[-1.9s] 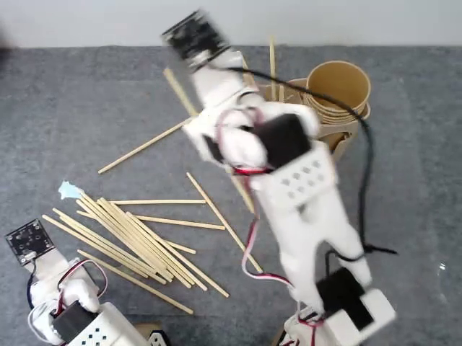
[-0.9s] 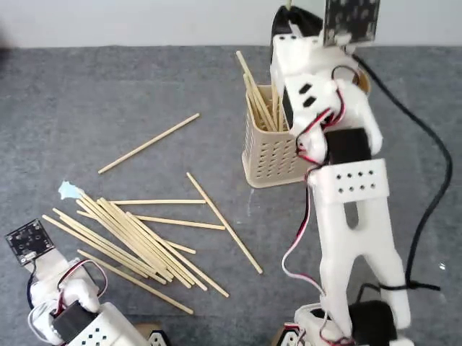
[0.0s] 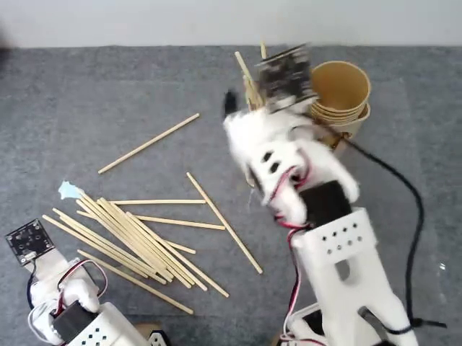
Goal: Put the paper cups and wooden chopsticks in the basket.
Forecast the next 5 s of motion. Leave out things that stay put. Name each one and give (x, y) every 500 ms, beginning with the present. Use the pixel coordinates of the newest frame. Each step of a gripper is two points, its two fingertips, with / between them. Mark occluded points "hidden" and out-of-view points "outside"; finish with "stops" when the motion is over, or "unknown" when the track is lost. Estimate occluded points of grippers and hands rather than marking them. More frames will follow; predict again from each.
wooden chopstick: (224, 223) (224, 223) (224, 223) hidden hidden (235, 115) (269, 81) (271, 93) (269, 114) stops
left gripper: (61, 288)/(69, 285) (61, 288)/(69, 285) (61, 288)/(69, 285) (61, 288)/(69, 285) (61, 288)/(69, 285) (61, 288)/(69, 285) (61, 288)/(69, 285) (61, 288)/(69, 285) (61, 288)/(69, 285) (61, 288)/(68, 285) (56, 270)/(65, 264)
right gripper: (230, 91)/(266, 81) (219, 162)/(243, 152) (209, 217)/(223, 209) (209, 202)/(216, 198) (216, 160)/(223, 156) (222, 117)/(231, 114) (258, 63)/(268, 61) (272, 52)/(296, 46) (221, 124)/(252, 111) (213, 213)/(236, 199) (228, 238)/(247, 225)

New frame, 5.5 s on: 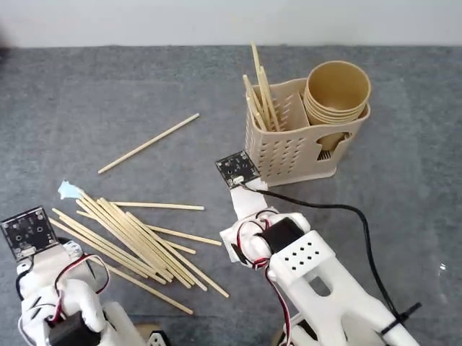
wooden chopstick: (109, 246) (109, 246) (109, 246) (109, 246) (90, 252) (81, 241) (95, 204) (119, 147) (158, 91) (212, 69) (253, 63)
wooden chopstick: (95, 246) (95, 246) (95, 246) (95, 246) (82, 250) (77, 238) (89, 199) (114, 143) (158, 144) (191, 203) (191, 203)
wooden chopstick: (135, 281) (135, 281) (135, 281) (135, 281) (121, 298) (111, 309) stops
wooden chopstick: (127, 236) (127, 236) (127, 236) (127, 236) (127, 236) (124, 238) (120, 241) stops
wooden chopstick: (108, 245) (108, 245) (108, 245) (108, 245) (92, 255) (88, 257) (94, 254) stops
left gripper: (49, 247)/(61, 239) (49, 240)/(66, 229) (49, 232)/(72, 220) (57, 237)/(85, 225) (62, 234)/(78, 226) (71, 220)/(78, 217) (85, 175)/(92, 173) (108, 114)/(116, 112) (145, 64)/(152, 63) (195, 36)/(202, 34) (238, 28)/(247, 25)

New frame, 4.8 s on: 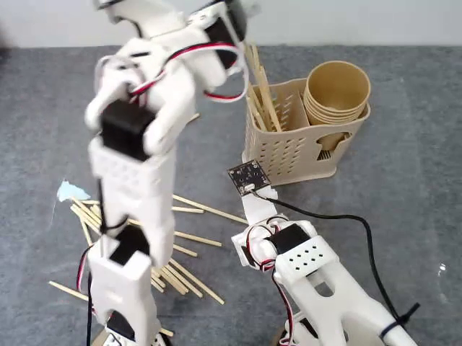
wooden chopstick: (251, 61) (256, 67) (260, 72) (262, 94) (264, 115) (264, 120) stops
left gripper: (235, 27)/(243, 25) (243, 28)/(254, 26) (250, 29)/(266, 26) (181, 20)/(202, 15) (111, 10)/(138, 4) (45, 78)/(71, 72) (42, 177)/(68, 169) (35, 259)/(59, 249) (41, 272)/(62, 261) (47, 284)/(64, 273) (52, 293)/(65, 283)

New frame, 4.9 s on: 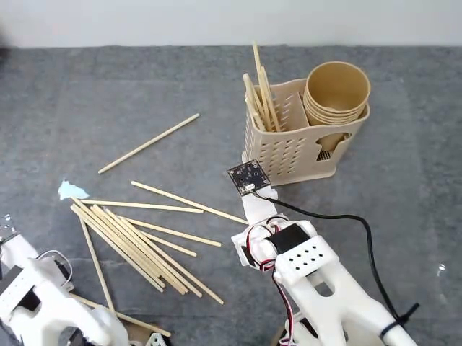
wooden chopstick: (108, 310) (108, 310) (118, 293) (118, 293) (118, 293) (118, 293) (118, 293) (110, 286) (101, 277) (92, 268) (108, 187)
wooden chopstick: (95, 257) (95, 257) (109, 261) (109, 261) (109, 261) (109, 261) (109, 261) (108, 262) stops
left gripper: (52, 294)/(66, 283) (53, 290)/(61, 285) (66, 256)/(78, 249) (63, 271)/(79, 261) (60, 287)/(79, 273) (59, 290)/(79, 275) (61, 293)/(83, 279) (62, 276)/(80, 265) (63, 254)/(75, 247) (64, 232)/(71, 229) (73, 152)/(79, 149)

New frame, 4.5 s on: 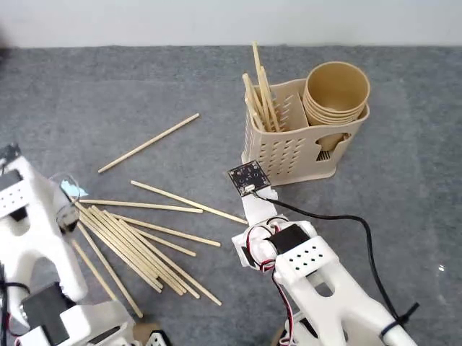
wooden chopstick: (92, 268) (108, 187) (124, 107) (177, 35) (231, 68) (261, 117) stops
wooden chopstick: (152, 254) (152, 254) (152, 254) (152, 254) (152, 254) (152, 254) (152, 254) (152, 254) (152, 254) (150, 255) (144, 260)
left gripper: (64, 232)/(71, 229) (73, 152)/(79, 149) (82, 72)/(88, 68) (142, 11)/(149, 7) (207, 32)/(214, 30) (191, 41)/(230, 22) (85, 74)/(117, 61) (47, 168)/(73, 160) (81, 220)/(111, 209) (92, 237)/(123, 224) (102, 232)/(116, 225)

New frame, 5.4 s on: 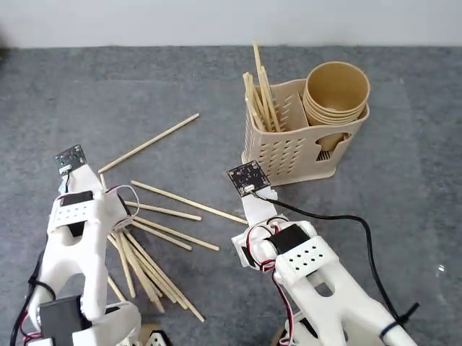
wooden chopstick: (118, 236) (110, 208) (129, 141) (166, 87) (231, 50) (244, 54) (252, 66) (262, 106) (265, 118) stops
left gripper: (112, 226)/(119, 224) (103, 200)/(109, 197) (122, 130)/(129, 127) (157, 63)/(165, 61) (216, 0)/(226, 0) (235, 0)/(243, 0) (247, 40)/(255, 39) (243, 59)/(269, 61) (183, 60)/(220, 58) (117, 121)/(149, 116) (65, 182)/(92, 177)

